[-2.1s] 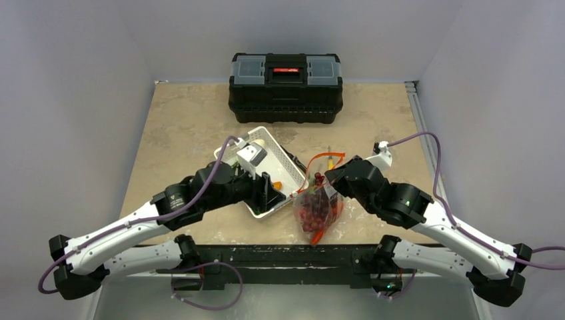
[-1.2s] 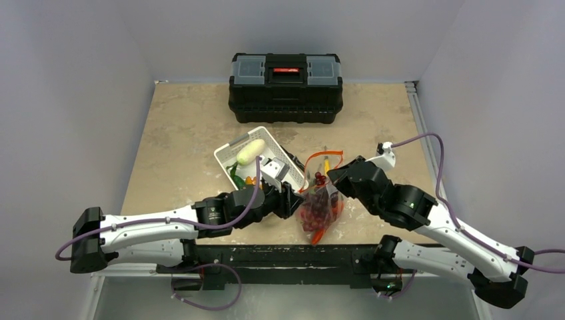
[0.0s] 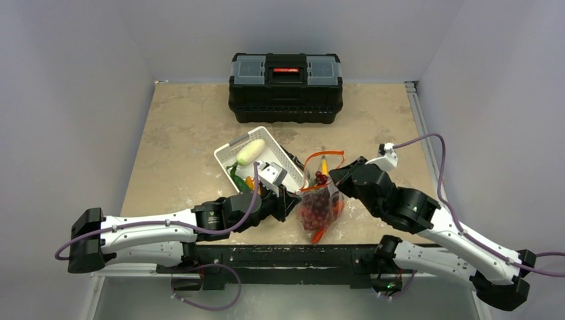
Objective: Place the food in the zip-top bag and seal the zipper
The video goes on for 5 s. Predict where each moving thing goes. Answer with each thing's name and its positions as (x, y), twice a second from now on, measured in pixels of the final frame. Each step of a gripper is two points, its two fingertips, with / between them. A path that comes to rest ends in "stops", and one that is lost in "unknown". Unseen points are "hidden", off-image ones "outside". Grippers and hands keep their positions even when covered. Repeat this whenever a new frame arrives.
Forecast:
robot's left gripper: (298, 196)/(301, 197) (298, 198)/(301, 200) (302, 198)/(302, 198) (300, 201)/(301, 202) (301, 201)/(302, 202) (302, 201)/(302, 202) (302, 201)/(302, 202) (299, 198)/(300, 199) (294, 196)/(295, 196) (297, 195)/(300, 199) (289, 188)/(290, 189)
robot's right gripper: (332, 171)/(332, 171) (332, 171)/(333, 172) (328, 170)/(333, 172) (310, 191)/(323, 169) (298, 211)/(292, 186) (300, 201)/(296, 186) (298, 197)/(296, 191) (299, 193)/(299, 191) (300, 191)/(300, 189) (297, 191)/(297, 189) (299, 185)/(299, 183)

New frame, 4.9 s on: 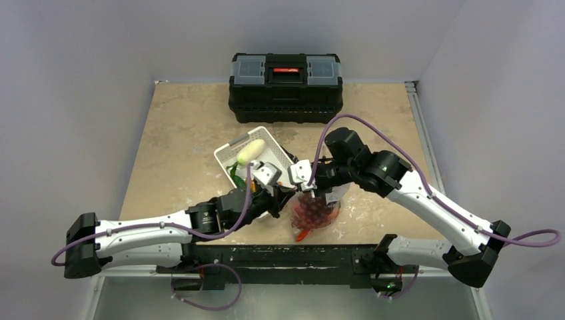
robot's left gripper: (294, 189)/(294, 190) (287, 188)/(289, 189) (298, 186)/(302, 191) (303, 189)/(303, 189) (291, 181)/(291, 181) (301, 189)/(305, 196) (306, 191)/(307, 192) (307, 198)/(307, 198) (305, 197)/(305, 198) (300, 181)/(311, 203) (305, 191)/(310, 200)
robot's right gripper: (297, 188)/(297, 186) (308, 182)/(308, 180) (304, 188)/(304, 186) (305, 189)/(304, 186) (311, 184)/(311, 182) (306, 189)/(306, 187) (311, 202)/(311, 177) (310, 201)/(308, 180) (316, 192)/(315, 186) stops

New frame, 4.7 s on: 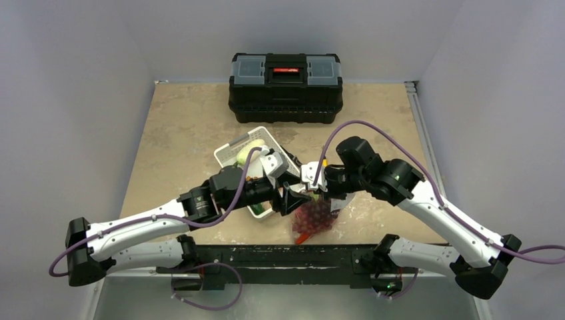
robot's left gripper: (302, 181)/(311, 197) (306, 192)/(307, 194) (305, 197)/(305, 200) (304, 195)/(305, 198) (301, 186)/(308, 212) (292, 182)/(302, 199) (297, 190)/(301, 203) (300, 190)/(302, 201) (299, 193)/(299, 194) (293, 186)/(298, 202) (297, 193)/(299, 198)
robot's right gripper: (315, 191)/(315, 190) (315, 197)/(315, 187) (315, 203)/(314, 184) (315, 197)/(314, 187) stops

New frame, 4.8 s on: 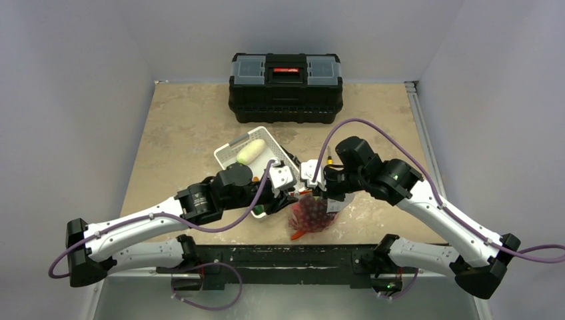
robot's left gripper: (295, 190)/(298, 199) (300, 196)/(300, 197) (298, 195)/(299, 197) (299, 191)/(301, 197) (300, 193)/(301, 196) (303, 189)/(304, 192) (311, 191)/(312, 194) (306, 181)/(312, 204) (287, 181)/(295, 205) (295, 189)/(298, 199) (299, 190)/(299, 191)

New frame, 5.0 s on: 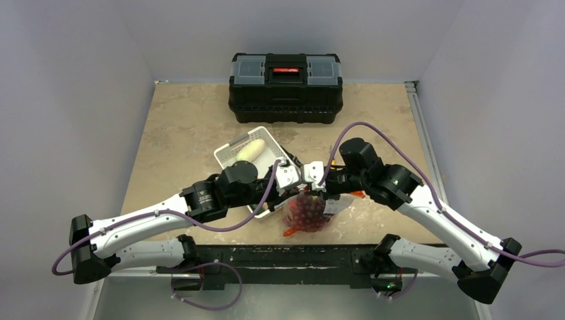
clear zip-top bag of food: (314, 210) (314, 208) (312, 208) (306, 208) (299, 207) (294, 208) (289, 210) (289, 210) (297, 208) (322, 199) (361, 162)
white plastic basket: (261, 171) (261, 171) (261, 170) (258, 168) (255, 166) (253, 163) stops
green-handled screwdriver: hidden hidden hidden hidden (319, 183) (319, 183) (319, 183) hidden hidden hidden (337, 177)
robot's left gripper: (299, 190)/(299, 191) (298, 187)/(299, 188) (292, 185)/(292, 186) (279, 179)/(280, 180) (259, 178)/(260, 179) (258, 180)/(259, 181) (263, 182)/(264, 183) (265, 183)/(265, 184) (265, 181)/(269, 185) (248, 166)/(265, 183) (242, 169)/(260, 185)
robot's right gripper: (305, 193)/(305, 189) (300, 194)/(299, 183) (302, 185)/(302, 183) (320, 189)/(321, 187) (334, 191)/(334, 189) (344, 198)/(344, 196) (317, 211)/(317, 184) (288, 202)/(292, 177) (290, 198)/(290, 197) (325, 186)/(326, 186) (365, 152)/(366, 152)

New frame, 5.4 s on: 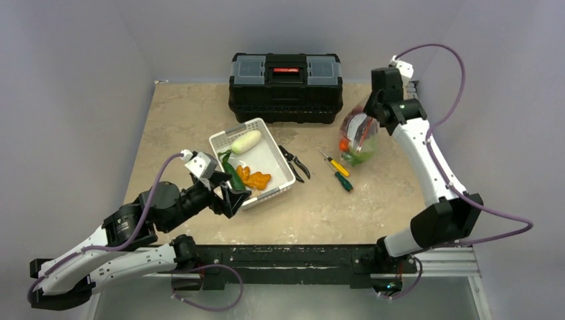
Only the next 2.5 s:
clear zip-top bag of food: (359, 133) (386, 131) (393, 148) (399, 164) stops
robot's left gripper: (233, 175)/(251, 190) (229, 177)/(247, 191) (231, 180)/(249, 195) (231, 186)/(248, 201) (191, 170)/(212, 182) (125, 161)/(148, 170)
robot's right gripper: (374, 108)/(375, 108) (397, 129)/(398, 130) (413, 159)/(413, 162) (412, 167)/(421, 192) (378, 120)/(398, 138) (317, 130)/(344, 133)

